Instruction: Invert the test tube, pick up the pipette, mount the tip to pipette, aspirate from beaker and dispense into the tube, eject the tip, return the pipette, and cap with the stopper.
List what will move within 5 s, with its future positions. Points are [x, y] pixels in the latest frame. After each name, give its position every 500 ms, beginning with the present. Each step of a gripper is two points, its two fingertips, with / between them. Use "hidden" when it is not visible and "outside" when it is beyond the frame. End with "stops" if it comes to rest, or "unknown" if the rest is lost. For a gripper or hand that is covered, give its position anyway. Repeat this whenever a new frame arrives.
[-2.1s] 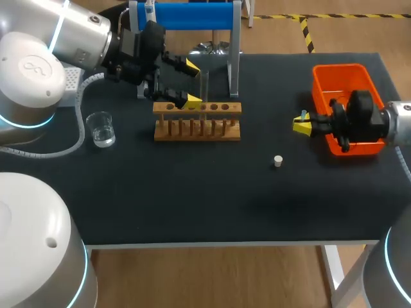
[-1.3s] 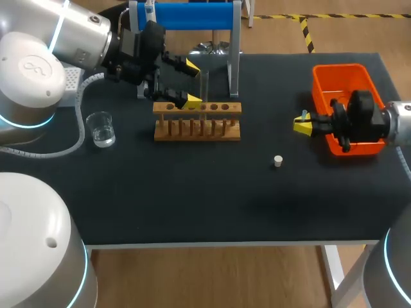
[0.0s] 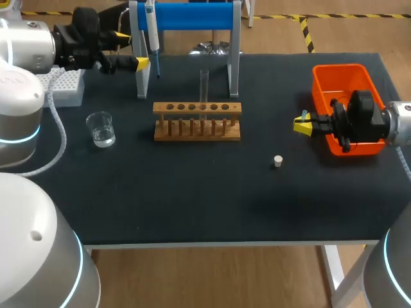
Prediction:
robot's left gripper: [131, 40]/[147, 59] [120, 30]/[143, 43] [122, 22]/[150, 33] [127, 16]/[156, 23] [131, 17]/[162, 21] [134, 14]/[163, 18] [140, 13]/[158, 15] [141, 13]/[158, 14] [143, 14]/[157, 14] stops

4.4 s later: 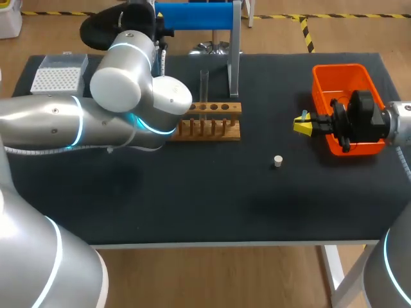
white and blue pipette: [153, 33] [153, 33] [153, 33] [153, 33] [154, 29] [155, 22] [160, 12] [162, 13] [160, 18] [164, 16] [182, 21]
robot's left gripper: [145, 14]/[158, 15] [145, 12]/[157, 13] [145, 13]/[157, 13] [146, 13]/[156, 13] [147, 12]/[156, 12] [147, 1]/[155, 1] outside outside outside outside outside

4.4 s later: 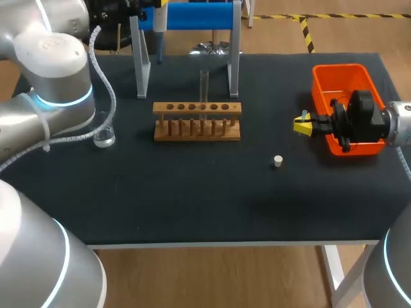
white and blue pipette: [161, 15] [179, 20] [197, 24] [209, 27] [213, 26] [212, 26] [208, 25] [205, 26] [202, 27] stops
light blue pipette tip: [302, 120] [302, 120] [302, 120] [302, 120] [302, 120] [302, 120] [302, 120] [300, 120] [297, 119] [284, 117] [254, 111]
robot's left gripper: outside outside outside outside/[224, 2] outside/[224, 2] outside/[224, 1] outside outside/[211, 4] stops
robot's right gripper: [292, 126]/[291, 124] [292, 126]/[291, 124] [292, 126]/[291, 124] [292, 126]/[291, 124] [292, 126]/[291, 124] [292, 126]/[291, 124] [292, 126]/[291, 124] [292, 126]/[291, 124] [292, 126]/[291, 124] [275, 123]/[275, 121] [243, 118]/[243, 116]

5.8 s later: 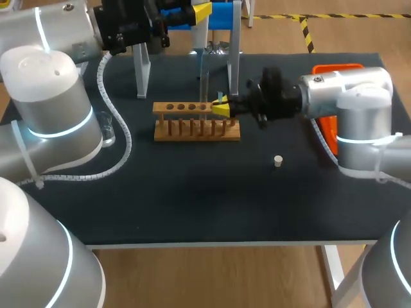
light blue pipette tip: [220, 102] [209, 98] [204, 96] [202, 94] [200, 92] [199, 91] [199, 89] stops
robot's right gripper: [210, 109]/[210, 107] [200, 104]/[200, 103] [195, 103]/[195, 102] [192, 102]/[192, 100] [190, 100]/[190, 99] [190, 99]/[189, 97] [189, 97]/[189, 96] [189, 96]/[188, 94] [189, 94]/[188, 93] [188, 93]/[188, 91] [188, 91]/[188, 89]

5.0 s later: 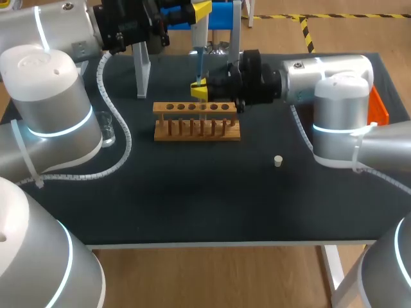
white and blue pipette: [200, 27] [200, 23] [200, 20] [200, 24] [200, 27] [200, 28] [200, 28] [185, 32] [148, 42] [110, 49] [93, 51]
light blue pipette tip: [198, 87] [199, 83] [199, 79] [198, 82] [197, 87] [197, 88] [197, 88] [184, 91] [151, 99] [119, 104] [104, 103]
robot's left gripper: outside/[211, 3] outside outside outside outside/[211, 4] outside/[211, 4] outside/[211, 4] outside/[202, 6] [153, 16]/[157, 23] [112, 25]/[116, 32] [93, 27]/[97, 34]
robot's right gripper: [188, 91]/[188, 89] [189, 84]/[189, 82] [189, 80]/[189, 79] [189, 81]/[189, 79] [206, 113]/[202, 94] [241, 138]/[236, 115] stops

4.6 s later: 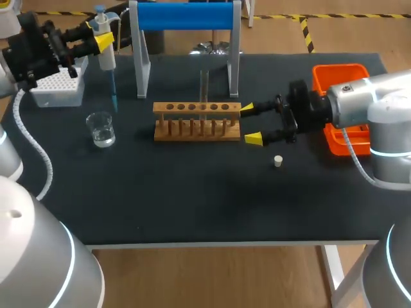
white and blue pipette: [106, 51] [89, 51] [83, 56] stops
light blue pipette tip: [115, 104] [101, 103] [97, 108] stops
robot's left gripper: [108, 26]/[112, 33] [89, 27]/[93, 33] [83, 32]/[87, 39] stops
robot's right gripper: [243, 138]/[237, 116] [243, 138]/[237, 116] [243, 138]/[237, 116] [243, 138]/[237, 116] [243, 138]/[237, 116] [240, 141]/[235, 116] [208, 152]/[211, 125] [171, 153]/[178, 125] [139, 148]/[149, 121] [120, 148]/[133, 123] [115, 153]/[130, 128]

